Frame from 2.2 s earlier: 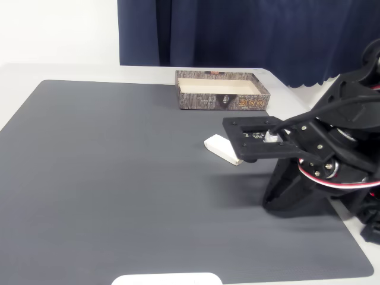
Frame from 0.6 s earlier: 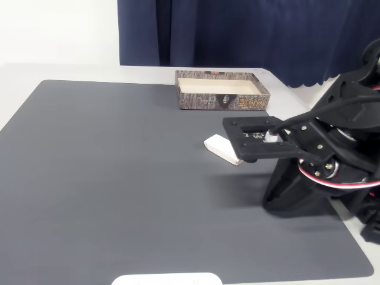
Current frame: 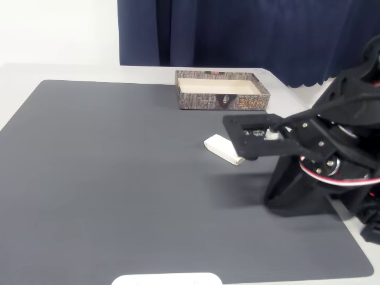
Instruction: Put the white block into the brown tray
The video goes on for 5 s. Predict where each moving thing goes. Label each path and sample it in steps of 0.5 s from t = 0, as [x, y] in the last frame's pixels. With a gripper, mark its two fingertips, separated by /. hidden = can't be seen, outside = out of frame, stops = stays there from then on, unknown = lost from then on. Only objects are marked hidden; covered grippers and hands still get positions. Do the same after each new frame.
gripper: [275, 205]/[275, 205] [249, 177]/[249, 177] [235, 148]/[235, 148] [240, 129]/[240, 129] [235, 131]/[235, 131] [237, 133]/[223, 139] [240, 135]/[220, 145] [233, 138]/[213, 148] [226, 141]/[207, 153] [226, 143]/[209, 154] [229, 146]/[213, 157]

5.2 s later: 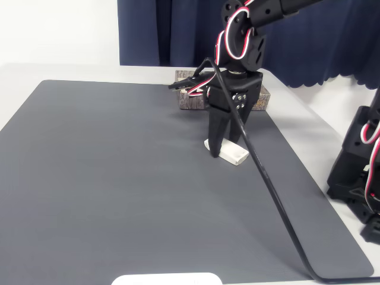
white block: [226, 150] [227, 150] [232, 119] [233, 81] [231, 77] [230, 74] [227, 73] [224, 79] [221, 87] [219, 92] [218, 93]
gripper: [229, 146]/[216, 155] [228, 147]/[220, 153] [233, 121]/[226, 126] [234, 75]/[224, 76] [231, 77]/[222, 77] [228, 71]/[223, 75] [224, 67]/[226, 73] [221, 81]/[222, 86] [216, 87]/[218, 93] [215, 85]/[218, 98] [220, 75]/[220, 79]

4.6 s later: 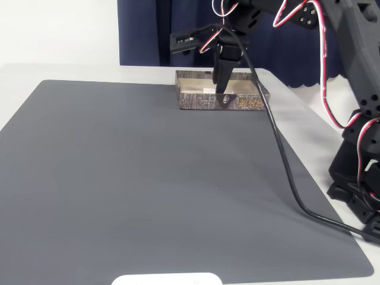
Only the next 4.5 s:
gripper: [215, 84]/[217, 98] [222, 74]/[222, 75] [238, 94]/[238, 94] [254, 143]/[254, 143] [260, 198]/[260, 198] [252, 206]/[252, 206] [266, 208]/[266, 208] [275, 209]/[276, 209] stops

